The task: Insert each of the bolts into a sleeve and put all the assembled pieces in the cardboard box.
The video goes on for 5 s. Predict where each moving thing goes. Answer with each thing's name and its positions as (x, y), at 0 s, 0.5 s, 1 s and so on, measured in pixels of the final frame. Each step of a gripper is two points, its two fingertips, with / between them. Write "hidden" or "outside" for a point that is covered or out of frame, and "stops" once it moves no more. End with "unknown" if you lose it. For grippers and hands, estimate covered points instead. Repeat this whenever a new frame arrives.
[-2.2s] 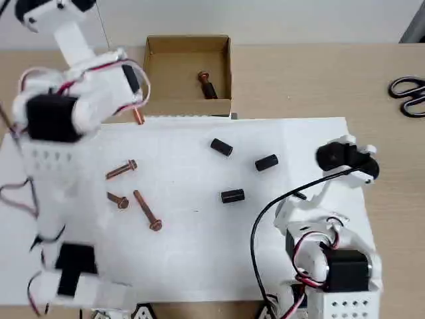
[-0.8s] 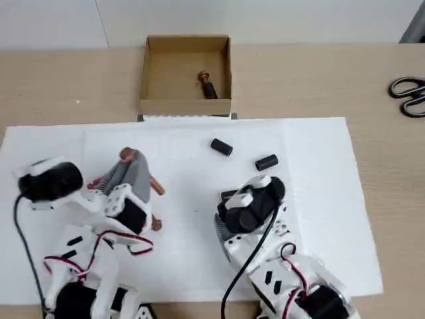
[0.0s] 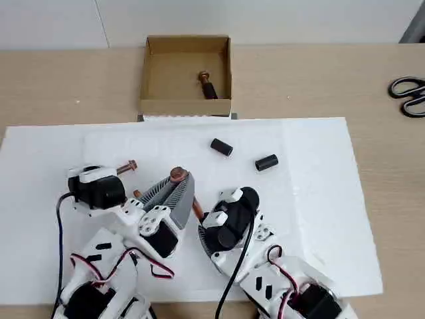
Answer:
copper bolt: (189, 195) (192, 196) (195, 197) (196, 202) (196, 213) (203, 215) (208, 213) (215, 213) (224, 207) (258, 187) (257, 133)
black sleeve: (209, 221) (209, 222) (209, 222) (207, 223) (204, 223) hidden (208, 213) (215, 213) (224, 208) (257, 187) (256, 132)
left gripper: (174, 175)/(190, 172) (179, 177)/(194, 173) (183, 178)/(198, 175) (185, 185)/(200, 182) (183, 198)/(200, 197) (188, 201)/(206, 212) (188, 198)/(208, 221) (164, 191)/(183, 205) (117, 181)/(124, 180) (112, 185)/(120, 185) (118, 178)/(126, 176)
right gripper: (199, 225)/(216, 214) (199, 226)/(216, 214) (199, 226)/(216, 215) (197, 228)/(214, 215) (196, 229)/(212, 214) (199, 225)/(212, 208) (202, 221)/(215, 205) (207, 219)/(221, 204) (215, 213)/(230, 201) (244, 180)/(264, 178) (243, 128)/(263, 126)

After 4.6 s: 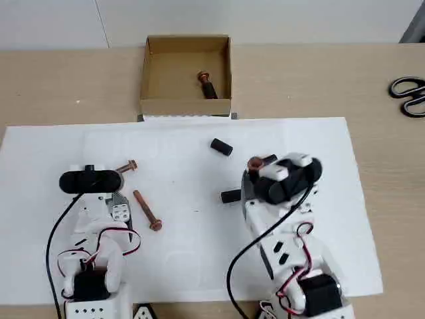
copper bolt: (260, 179) (256, 122) (243, 77) (224, 66) (217, 76) hidden hidden (221, 79) stops
black sleeve: (259, 179) (255, 121) (243, 76) (224, 64) hidden hidden hidden (222, 86) stops
assembled bolt and sleeve: (208, 86) (208, 86) (208, 86) (207, 87) (203, 88) (199, 88) (198, 88) hidden hidden (198, 88) (198, 88)
left gripper: (112, 181)/(120, 180) (119, 177)/(128, 175) stops
right gripper: (245, 172)/(266, 171) (242, 117)/(262, 115) (233, 75)/(251, 72) (215, 66)/(232, 62) (205, 75)/(226, 68) (208, 78)/(229, 72) (202, 91)/(224, 89) (199, 116)/(218, 112) (203, 133)/(219, 126) (208, 143)/(222, 132) (213, 150)/(224, 138)

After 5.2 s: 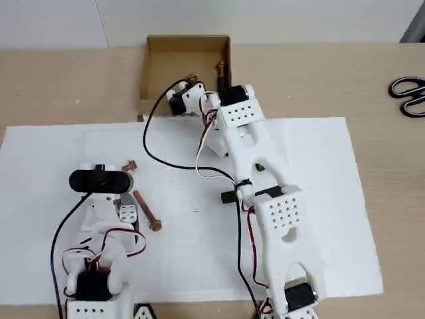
left gripper: (122, 176)/(131, 174) (122, 176)/(131, 174) (122, 176)/(131, 174) (110, 172)/(118, 171) (99, 165)/(107, 164) (98, 159)/(111, 161) (95, 158)/(108, 166) (91, 158)/(104, 173) (99, 162)/(110, 174) (108, 165)/(116, 175) (114, 166)/(120, 173)
right gripper: (216, 152)/(224, 140) (210, 136)/(219, 125) (256, 144)/(269, 138) (295, 176)/(310, 176) (310, 200)/(325, 203) (323, 205)/(337, 211) stops

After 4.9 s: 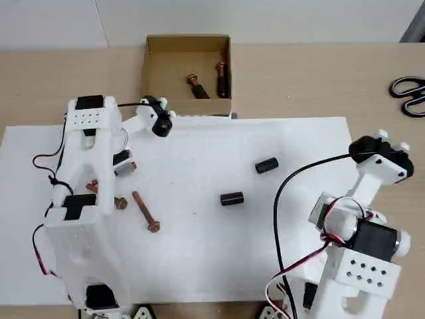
copper bolt: (114, 173) (112, 164) (117, 141) (129, 111) (147, 141) (147, 157) (152, 170) (177, 187) (184, 190) (184, 192) (184, 196)
black sleeve: hidden hidden hidden (288, 180) (269, 189) (248, 193) (225, 207) (206, 217) (200, 219) stops
left gripper: (114, 168)/(120, 175) (113, 158)/(119, 165) (116, 131)/(125, 138) (126, 91)/(138, 92) (137, 120)/(149, 115) (133, 140)/(146, 135) (134, 158)/(149, 152) (161, 172)/(177, 169) (168, 175)/(184, 172) (168, 177)/(185, 174) (169, 179)/(186, 177)
right gripper: (325, 207)/(339, 213) (325, 207)/(339, 213) (311, 196)/(326, 201) (278, 185)/(297, 183) (258, 191)/(278, 186) (238, 196)/(257, 188) (216, 211)/(233, 201) (197, 223)/(214, 211) (191, 224)/(208, 211) stops

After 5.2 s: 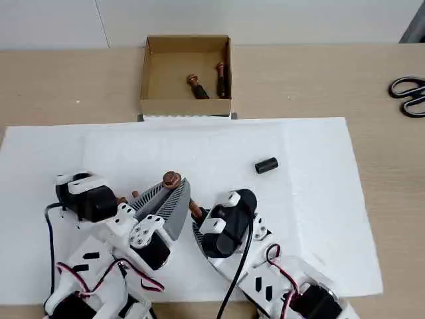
copper bolt: (185, 197) (182, 195) (180, 193) (183, 196) (185, 200) (192, 208) (191, 209) (198, 206) (212, 201) (216, 162) (217, 116)
black sleeve: (201, 217) (201, 216) (202, 217) (200, 218) (199, 215) (200, 213) (196, 211) (198, 207) (211, 201) (215, 162) (215, 115)
left gripper: (169, 180)/(186, 178) (168, 179)/(184, 177) (165, 178)/(181, 175) (168, 181)/(185, 178) (171, 184)/(187, 183) (178, 192)/(196, 191) (177, 194)/(200, 198) (166, 192)/(191, 201) (140, 188)/(151, 190) (131, 184)/(139, 184) (127, 181)/(135, 179)
right gripper: (193, 223)/(209, 210) (192, 222)/(209, 210) (193, 222)/(210, 209) (192, 224)/(208, 211) (190, 221)/(206, 207) (191, 220)/(202, 200) (189, 216)/(198, 197) (192, 213)/(203, 195) (203, 206)/(217, 189) (206, 167)/(221, 153) (207, 120)/(223, 110)

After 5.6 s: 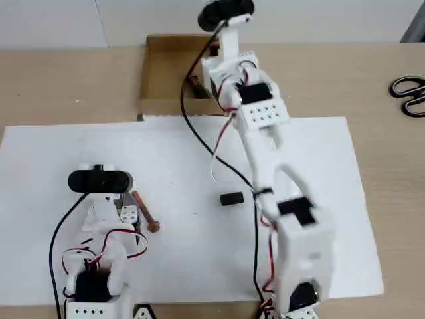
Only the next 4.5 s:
copper bolt: (218, 60) (187, 70) hidden (174, 89) stops
black sleeve: (216, 58) (185, 68) hidden (176, 92) stops
assembled bolt and sleeve: (198, 88) hidden hidden hidden (208, 86) stops
right gripper: (209, 63)/(225, 58) (179, 74)/(195, 66) (178, 81)/(205, 73) (178, 90)/(203, 83) (187, 114)/(210, 115) (215, 141)/(237, 160) (234, 146)/(250, 175) (246, 144)/(257, 175) (252, 148)/(265, 175) (260, 156)/(268, 174)

